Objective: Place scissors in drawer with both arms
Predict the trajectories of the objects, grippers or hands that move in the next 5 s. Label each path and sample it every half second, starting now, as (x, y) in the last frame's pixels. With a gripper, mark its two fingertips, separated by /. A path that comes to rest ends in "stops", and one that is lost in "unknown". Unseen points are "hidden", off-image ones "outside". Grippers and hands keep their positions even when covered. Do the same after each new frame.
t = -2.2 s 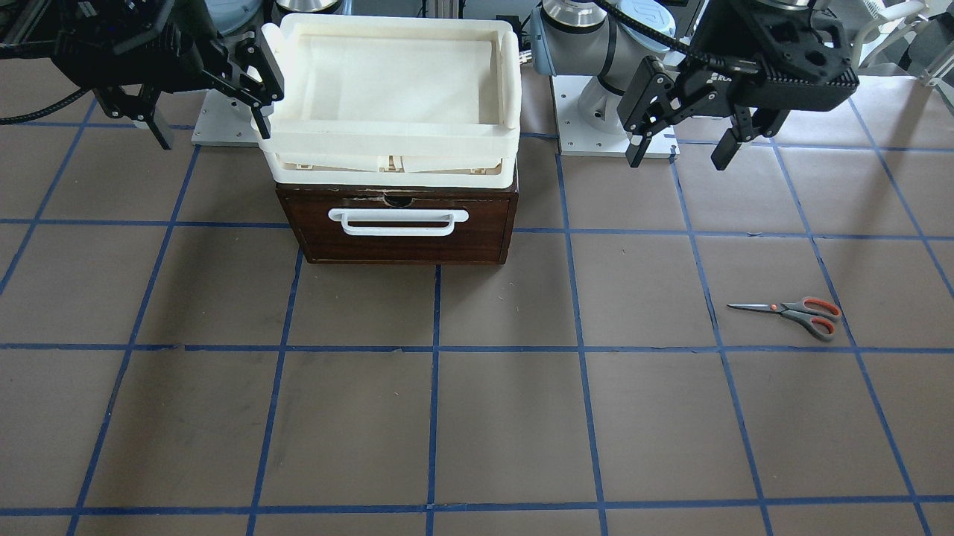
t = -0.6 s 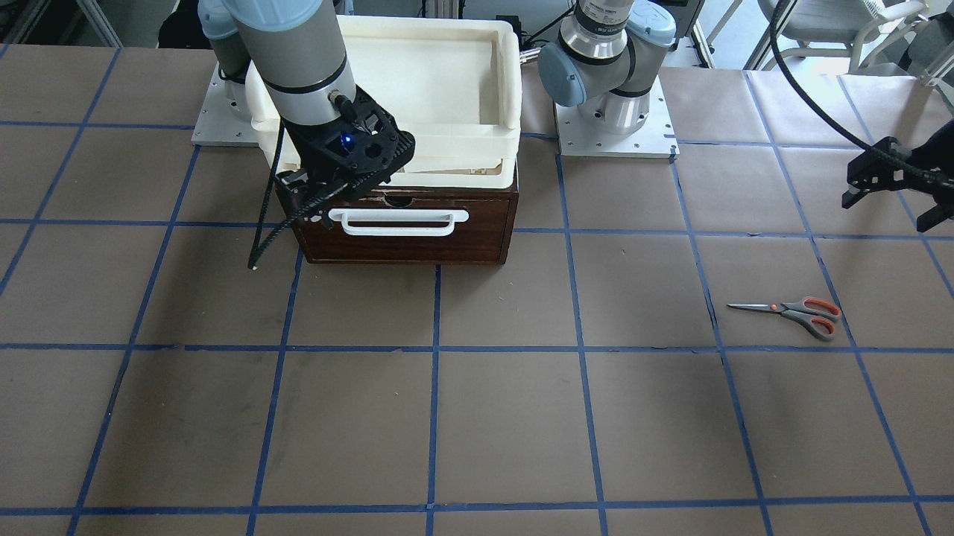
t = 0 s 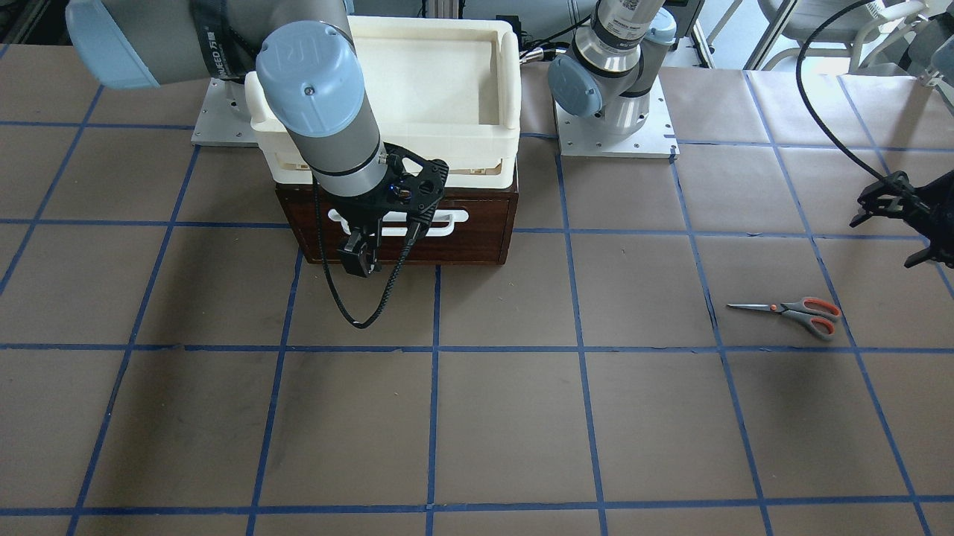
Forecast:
robot's left gripper: (905, 261)/(854, 226) (879, 313)/(840, 269) (839, 328)/(812, 282) (821, 333)/(805, 287) (806, 331)/(795, 285) (802, 331)/(791, 287) (797, 334)/(787, 291) (791, 334)/(784, 300) stops
robot's right gripper: (397, 208)/(376, 264) (405, 223)/(402, 279) (399, 232)/(405, 286) (397, 226)/(401, 280) (396, 226)/(400, 279) (395, 230)/(399, 280) (398, 230)/(401, 281) (396, 221)/(399, 275) (394, 217)/(398, 271) (394, 219)/(398, 272) (395, 226)/(399, 278)

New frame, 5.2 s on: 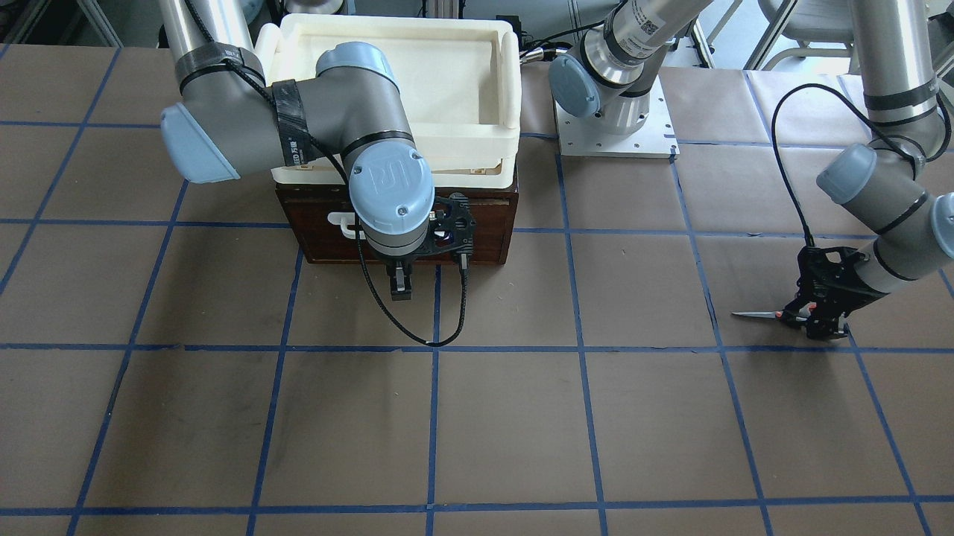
orange-handled scissors: (802, 317) (822, 325) (844, 329) (867, 332) (830, 301) (792, 269) (748, 246) (700, 232) (653, 219) (633, 220) (614, 221)
wooden drawer with white handle: (396, 217) (396, 221) (396, 227) (396, 234) (396, 241) (396, 249) (396, 255) stops
robot's left gripper: (789, 329)/(786, 310) (809, 334)/(806, 319) (833, 338)/(828, 322) (858, 339)/(852, 320) (832, 321)/(825, 300) (769, 267)/(764, 246) (690, 245)/(685, 223) (661, 233)/(655, 212) (641, 228)/(635, 207) (628, 228)/(622, 207) (614, 232)/(607, 211)
robot's right gripper: (396, 231)/(399, 280) (396, 243)/(398, 276) (399, 259)/(400, 278) (401, 281)/(402, 300) (393, 299)/(394, 319) (396, 318)/(397, 339) (397, 329)/(398, 350) (388, 341)/(388, 363) (389, 355)/(389, 376) (383, 341)/(382, 371) (312, 256)/(285, 315)

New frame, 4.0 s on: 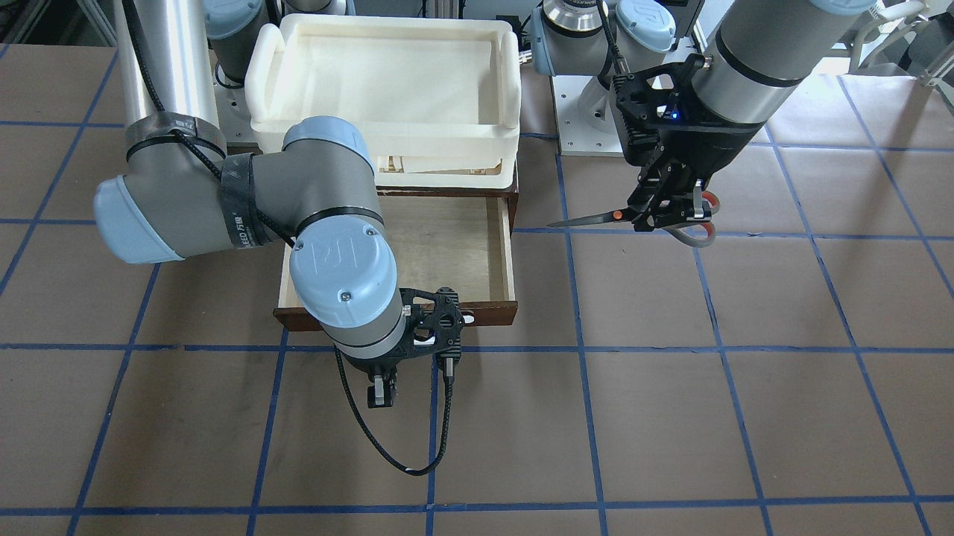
orange-handled scissors: (653, 219) (634, 220) (614, 221) (582, 231) (524, 247) (453, 260) (441, 257) (429, 254) (424, 255) stops
robot's left gripper: (642, 228)/(636, 207) (628, 228)/(622, 207) (614, 232)/(608, 211) (552, 246)/(545, 225) (477, 266)/(471, 246) (444, 269)/(441, 249) (428, 263)/(425, 244) (418, 263)/(416, 245) (415, 259)/(414, 240) (416, 257)/(415, 239) (418, 263)/(415, 226)
robot's right gripper: (389, 354)/(389, 376) (383, 342)/(382, 372) (313, 257)/(287, 316) (289, 201)/(215, 243) (289, 181)/(203, 190) (289, 169)/(204, 171) (289, 170)/(205, 168) (284, 173)/(199, 170) (260, 180)/(175, 175) (240, 187)/(154, 180) (229, 186)/(144, 178)

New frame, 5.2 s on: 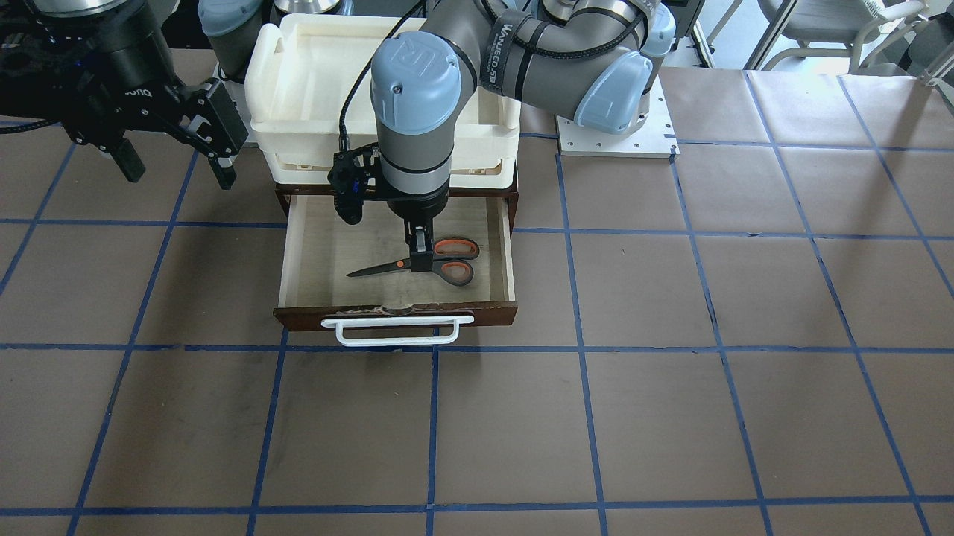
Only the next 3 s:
robot's left gripper: (419, 264)/(415, 217) (476, 252)/(459, 200) (593, 207)/(545, 151) (665, 172)/(588, 146) (703, 171)/(626, 166) (710, 174)/(636, 176) (710, 175)/(636, 177)
robot's right gripper: (229, 185)/(144, 177) (241, 182)/(156, 175) (267, 181)/(181, 177) stops

